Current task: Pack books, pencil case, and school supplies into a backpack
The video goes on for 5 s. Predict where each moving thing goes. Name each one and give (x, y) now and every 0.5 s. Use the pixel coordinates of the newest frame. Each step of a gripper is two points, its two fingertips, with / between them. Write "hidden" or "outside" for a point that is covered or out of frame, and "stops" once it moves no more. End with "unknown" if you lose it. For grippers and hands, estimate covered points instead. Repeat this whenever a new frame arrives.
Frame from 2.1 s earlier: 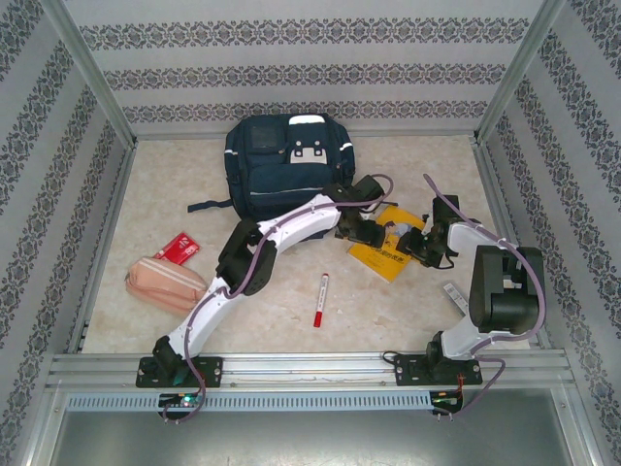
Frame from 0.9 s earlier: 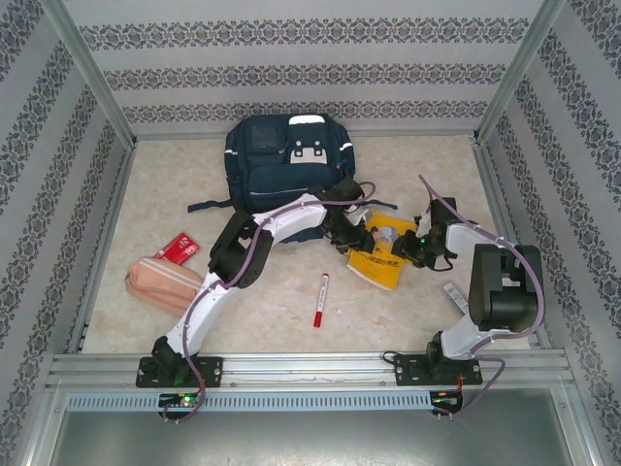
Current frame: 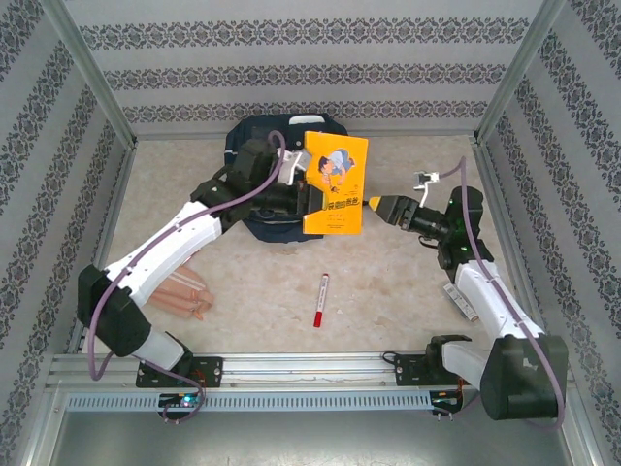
yellow book: (335, 183) (313, 182) (305, 175) (332, 170) (384, 167) (386, 177) (380, 184) (375, 186) (365, 197) (342, 200) (320, 197)
navy blue backpack: (289, 177) (289, 177) (289, 177) (289, 177) (289, 177) (289, 177) (289, 176) (289, 175) (291, 176) (297, 181) (303, 186)
left gripper: (329, 200)/(329, 204) (311, 197)/(312, 201) (304, 190)/(306, 194) (302, 197)/(300, 203) (303, 212)/(296, 223) (310, 211)/(302, 221) (312, 205)/(305, 212) (308, 195)/(303, 198) (308, 176)/(304, 178) (317, 162)/(313, 165) (327, 154)/(323, 157)
right gripper: (370, 201)/(370, 205) (342, 206)/(341, 211) (326, 198)/(323, 202) (349, 191)/(345, 195) (399, 185)/(394, 188) (403, 192)/(398, 196) (398, 197)/(394, 201) (396, 198)/(391, 202) (390, 206)/(386, 211) (369, 204)/(366, 209) (344, 197)/(342, 201)

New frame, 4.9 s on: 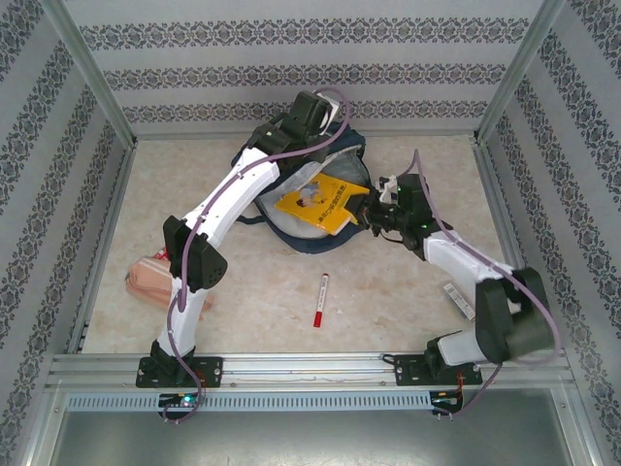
yellow book: (321, 202) (314, 180) hidden hidden hidden hidden hidden (310, 177) hidden hidden (306, 178)
left gripper: (325, 152)/(321, 155) (333, 159)/(329, 162) (336, 159)/(332, 162) (340, 165)/(336, 168) (333, 175)/(329, 178) (324, 183)/(321, 186) (321, 173)/(317, 176) (312, 172)/(309, 175) (314, 174)/(310, 177) (316, 176)/(312, 179) (311, 178)/(308, 181)
right gripper: (348, 201)/(346, 206) (329, 179)/(326, 183) (321, 194)/(318, 200) (327, 190)/(324, 196) (327, 185)/(325, 191) (326, 179)/(323, 186) (324, 172)/(321, 179) (321, 179)/(317, 185) (317, 182)/(313, 188) (312, 184)/(310, 191) (332, 179)/(329, 196)

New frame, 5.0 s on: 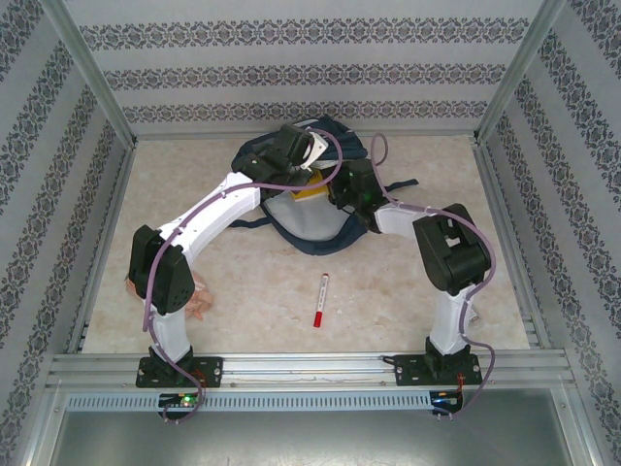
navy blue backpack: (306, 184) (305, 185) (307, 187) (308, 188) (308, 188) (309, 190) (315, 194) (320, 199) (323, 204) stops
left gripper: (311, 178)/(308, 181) (309, 191)/(299, 202) (288, 193)/(283, 207) (269, 194)/(269, 209) (260, 191)/(258, 201) (260, 196)/(258, 203) (279, 213)/(276, 219) (292, 230)/(286, 240) (294, 240)/(286, 256) (292, 240)/(282, 260) (293, 240)/(281, 261)
right gripper: (332, 179)/(329, 196) (349, 179)/(360, 206) (356, 196)/(360, 215) (355, 213)/(353, 226) (318, 231)/(320, 247) (323, 227)/(325, 243) (344, 210)/(345, 226) (327, 228)/(328, 243) (297, 258)/(297, 269) (302, 250)/(302, 263) (305, 265)/(305, 276)

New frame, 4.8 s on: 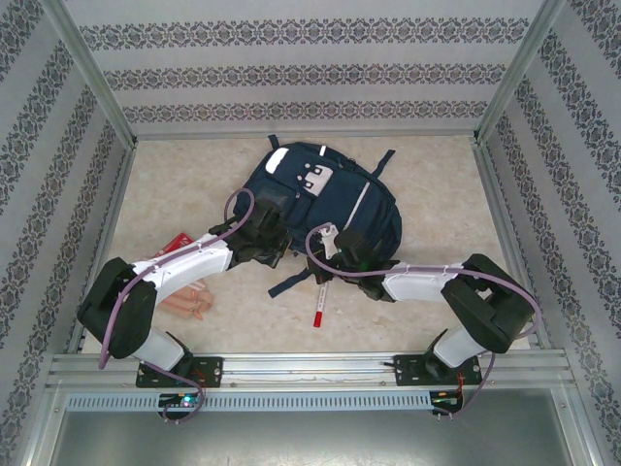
navy blue backpack: (321, 204) (323, 205) (325, 206) (325, 206) (325, 206) (324, 206) (323, 206) (318, 203) (316, 195) (317, 187) (310, 187)
left gripper: (292, 240)/(278, 264) (295, 241)/(286, 256) (299, 242)/(290, 256) (297, 242)/(289, 256) (297, 242)/(289, 256) (296, 241)/(290, 254) (296, 241)/(290, 253) (285, 234)/(279, 247) (276, 217)/(269, 230) (275, 200)/(258, 220) (279, 209)/(256, 232)
right gripper: (309, 257)/(310, 272) (299, 278)/(298, 283) (296, 264)/(293, 270) (296, 258)/(293, 264) (301, 256)/(297, 261) (308, 256)/(304, 261) (316, 257)/(312, 261) (332, 257)/(327, 261) (353, 254)/(348, 258) (343, 243)/(337, 248) (312, 238)/(309, 244)

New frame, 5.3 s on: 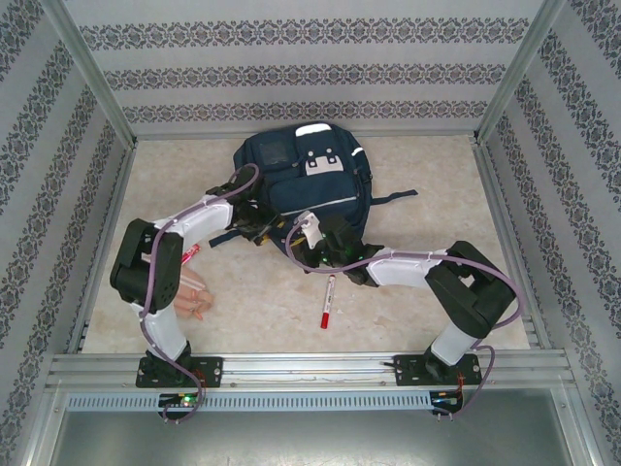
navy blue backpack: (305, 189) (310, 184) (315, 179) (310, 186) (307, 190) stops
left gripper: (283, 224)/(260, 244) (280, 215)/(261, 228) (278, 205)/(262, 213) (270, 214)/(246, 233) (268, 227)/(245, 246) (265, 229)/(244, 245) (269, 229)/(246, 245) (288, 231)/(257, 252) (284, 233)/(254, 256) (281, 238)/(256, 258) (280, 239)/(256, 259)
right gripper: (295, 240)/(293, 247) (317, 234)/(318, 243) (340, 228)/(343, 240) (301, 233)/(305, 246) (278, 237)/(282, 251) (316, 235)/(320, 248) (327, 229)/(331, 243) (307, 237)/(312, 252) (298, 236)/(300, 249) stops

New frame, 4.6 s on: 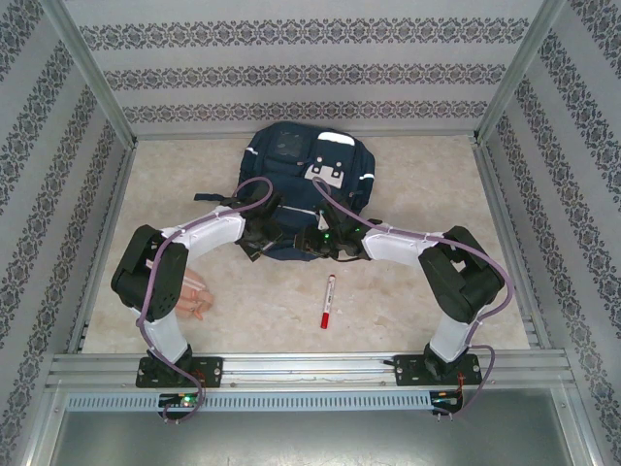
navy blue backpack: (307, 190) (307, 190) (307, 193) (307, 195) (307, 196) (307, 194) (309, 189) (310, 185) (305, 187) (290, 187) (291, 188)
left gripper: (280, 239)/(257, 258) (280, 239)/(256, 259) (265, 238)/(244, 258) (263, 237)/(242, 254) (261, 233)/(240, 249) (256, 225)/(239, 240) (255, 214)/(245, 229) (254, 203)/(252, 217) (265, 193)/(263, 207) (308, 246)/(295, 257) (304, 240)/(293, 250)
right gripper: (295, 237)/(296, 248) (295, 237)/(296, 247) (306, 242)/(308, 251) (307, 243)/(310, 251) (316, 243)/(318, 252) (335, 240)/(337, 250) (349, 229)/(349, 238) (363, 217)/(362, 227) (349, 219)/(349, 231) (331, 226)/(334, 240) (338, 225)/(341, 239)

